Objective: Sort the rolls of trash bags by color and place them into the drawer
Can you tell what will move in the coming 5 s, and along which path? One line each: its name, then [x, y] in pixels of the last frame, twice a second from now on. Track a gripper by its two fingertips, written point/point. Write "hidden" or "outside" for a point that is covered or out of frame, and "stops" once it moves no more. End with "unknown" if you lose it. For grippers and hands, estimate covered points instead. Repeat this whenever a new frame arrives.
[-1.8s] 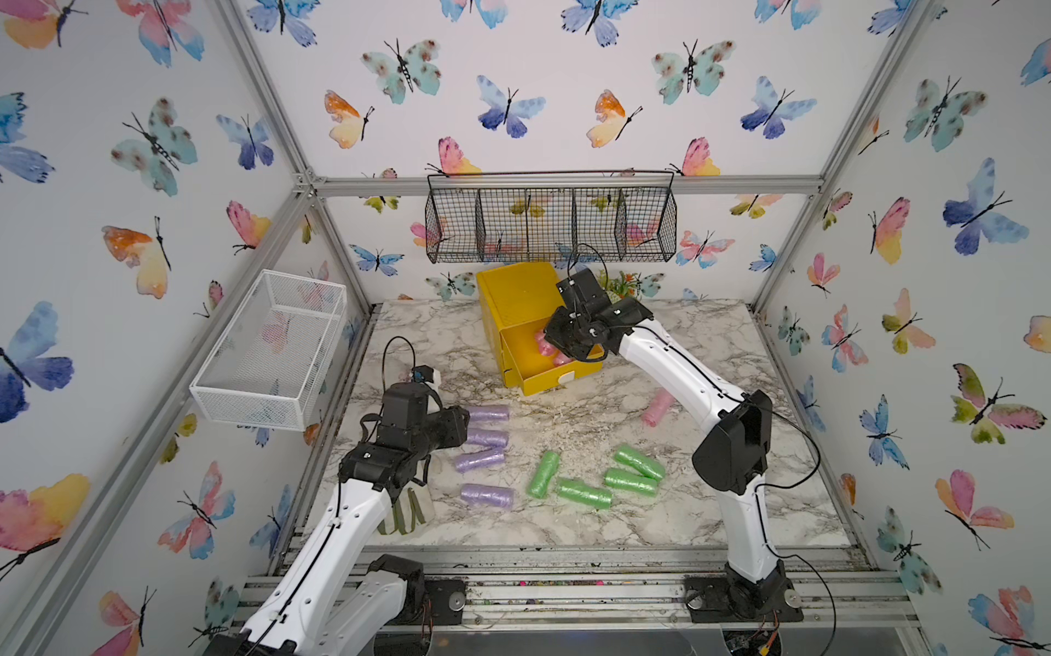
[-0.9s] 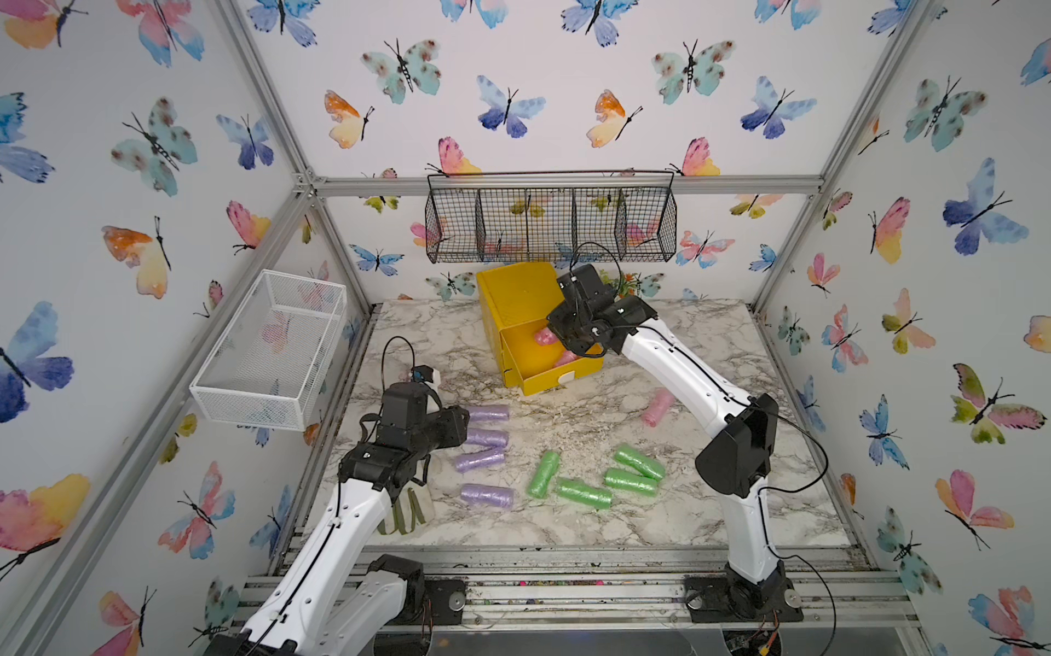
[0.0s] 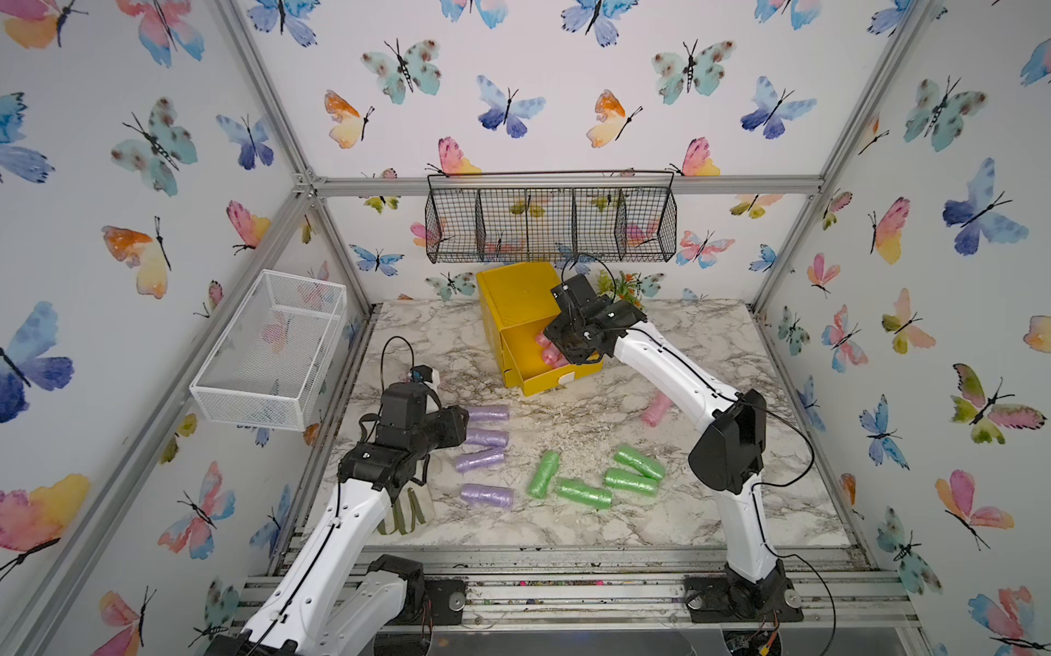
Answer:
robot's left gripper: [446, 417]/[468, 414] [446, 417]/[468, 414] [447, 417]/[468, 414] [506, 394]/[528, 400] [639, 395]/[660, 412] [663, 402]/[685, 421] [657, 393]/[679, 409] [653, 399]/[674, 416] [646, 401]/[663, 415] [650, 403]/[659, 411] [652, 386]/[659, 391]
robot's right gripper: [549, 334]/[562, 348] [552, 317]/[565, 331] [612, 321]/[628, 335] [684, 372]/[701, 389] [713, 409]/[728, 430] [734, 398]/[749, 419] stops

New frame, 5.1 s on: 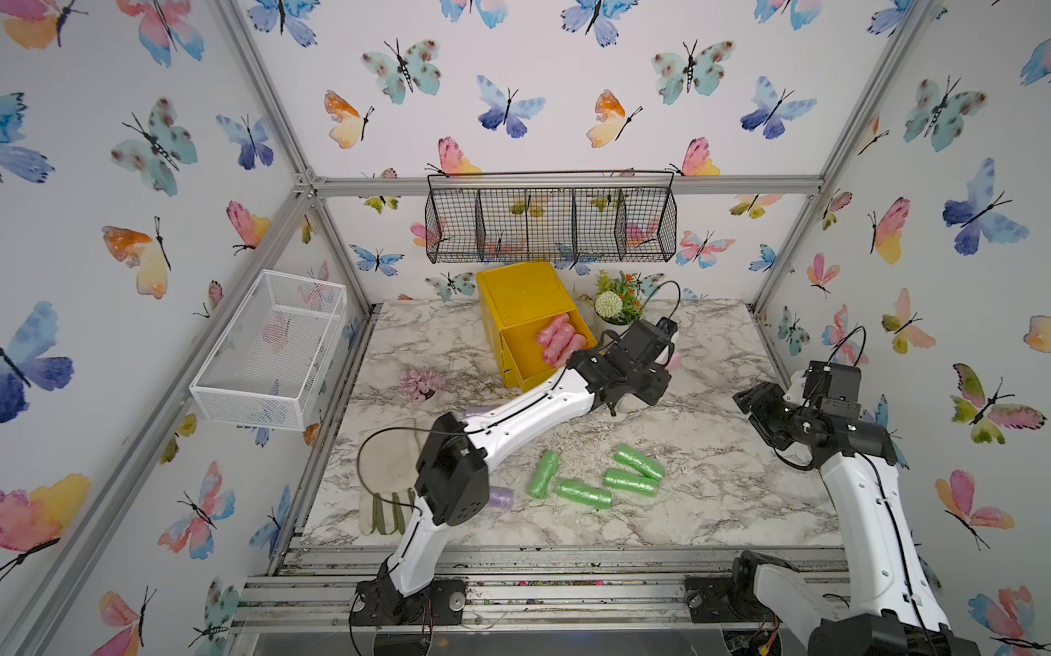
robot's left gripper: [652, 372]/[660, 376] [568, 333]/[578, 333] [520, 355]/[529, 353] stops

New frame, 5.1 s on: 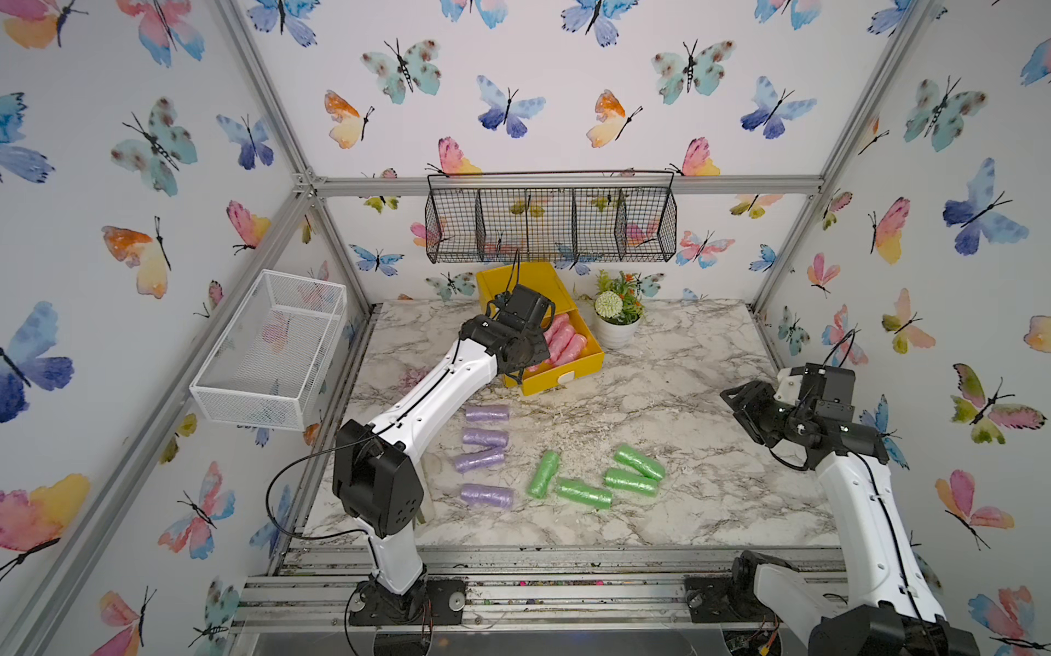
robot's left gripper: [525, 354]/[532, 351] [527, 356]/[533, 354] [523, 363]/[534, 360] [522, 364]/[536, 360] [518, 350]/[537, 345] [473, 324]/[497, 317] [463, 304]/[483, 296] [479, 298]/[497, 292] stops
robot's right gripper: [722, 393]/[734, 413] [721, 395]/[733, 414] [720, 397]/[732, 416] [720, 397]/[733, 416] [719, 391]/[732, 410] [721, 372]/[731, 386] [682, 385]/[691, 397] [641, 388]/[651, 398] [606, 392]/[617, 400] [579, 381]/[586, 386] [570, 369]/[577, 374]

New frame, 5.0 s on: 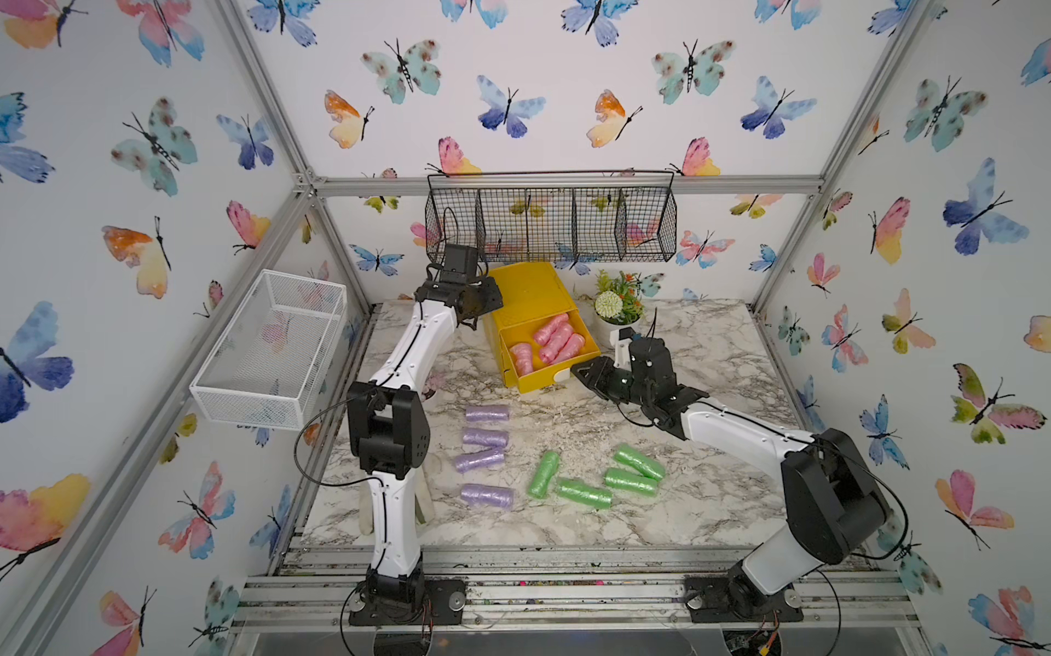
yellow drawer with white handle: [550, 353] [542, 337] [536, 327] stops
robot's right gripper: [570, 369]/[577, 374] [558, 343]/[565, 349] [547, 328]/[555, 335] [554, 332]/[564, 341] [557, 353]/[566, 369] [549, 352]/[555, 370] [544, 345]/[550, 362] [538, 340]/[543, 357] [537, 341]/[542, 357] [544, 343]/[549, 358] [537, 340]/[542, 354]

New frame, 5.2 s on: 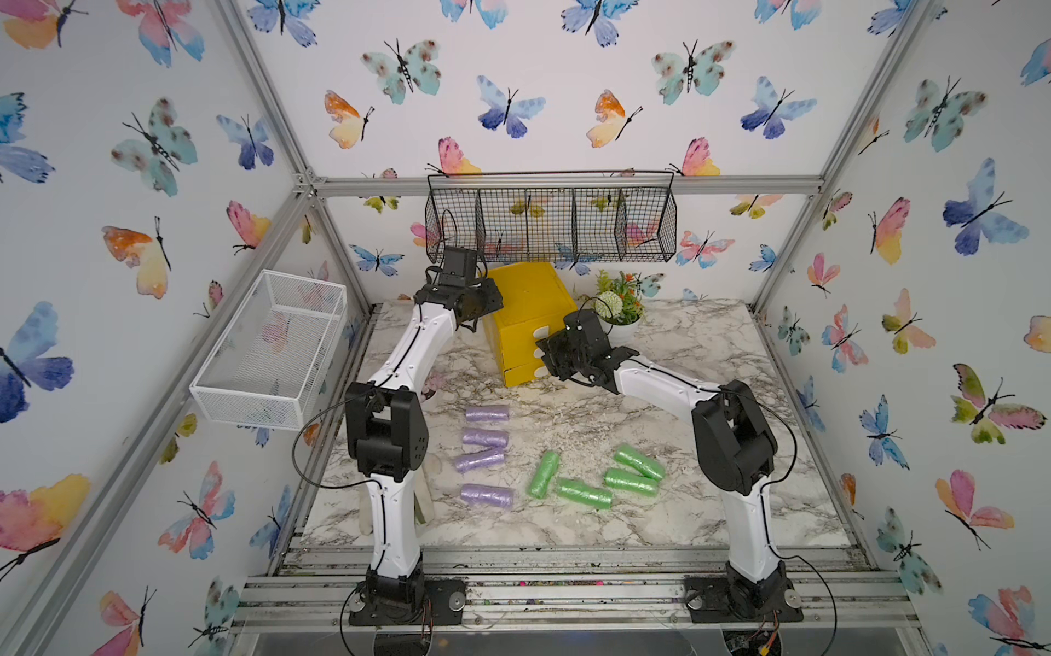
yellow drawer with white handle: [535, 349] [535, 349] [535, 349] [535, 349] [535, 349] [535, 349] [535, 349] [537, 351] [542, 358] [548, 365] [554, 373]
robot's right gripper: [537, 341]/[542, 355] [536, 341]/[541, 355] [537, 342]/[541, 352] [541, 345]/[546, 356] [538, 340]/[543, 351] [538, 341]/[543, 352] [540, 343]/[545, 355] [539, 345]/[543, 356] [542, 353]/[545, 359] [557, 379]/[560, 385] [570, 399]/[573, 406]

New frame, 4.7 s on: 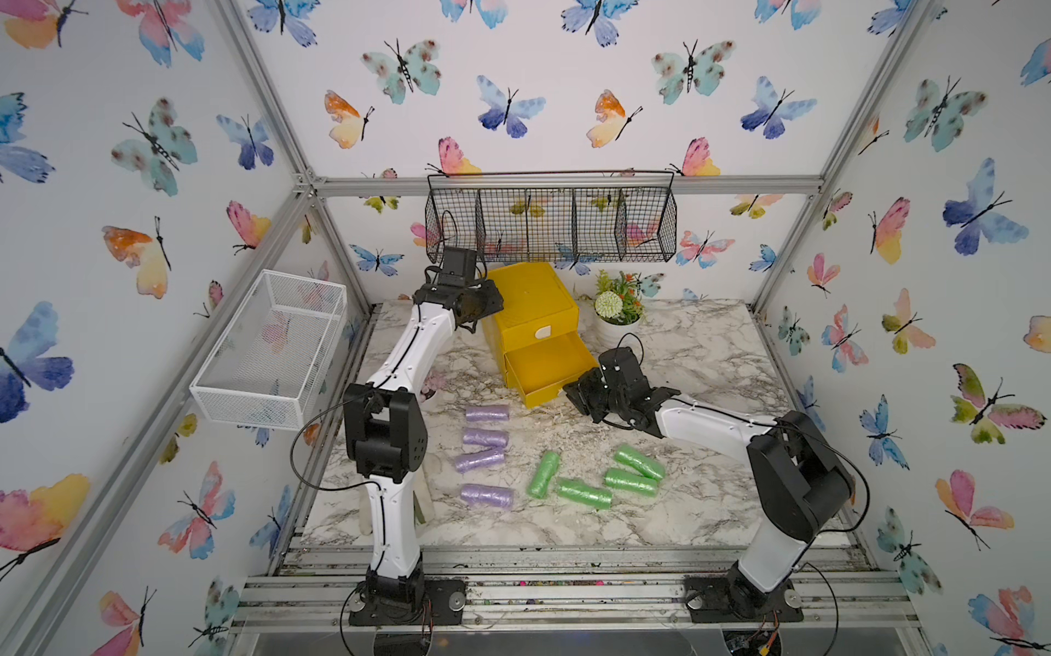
robot's left gripper: [486, 306]/[502, 300] [486, 306]/[502, 300] [486, 307]/[503, 300] [483, 310]/[505, 302] [473, 297]/[501, 291] [446, 398]/[474, 393] [470, 503]/[502, 492] [480, 508]/[508, 488] [477, 514]/[501, 491] [481, 511]/[502, 491] [484, 506]/[504, 487]
robot's right gripper: [565, 388]/[568, 395] [573, 404]/[576, 410] [572, 393]/[582, 407] [583, 373]/[596, 385] [631, 375]/[645, 385] [653, 380]/[670, 387] [669, 392]/[687, 399] [666, 397]/[684, 403] stops

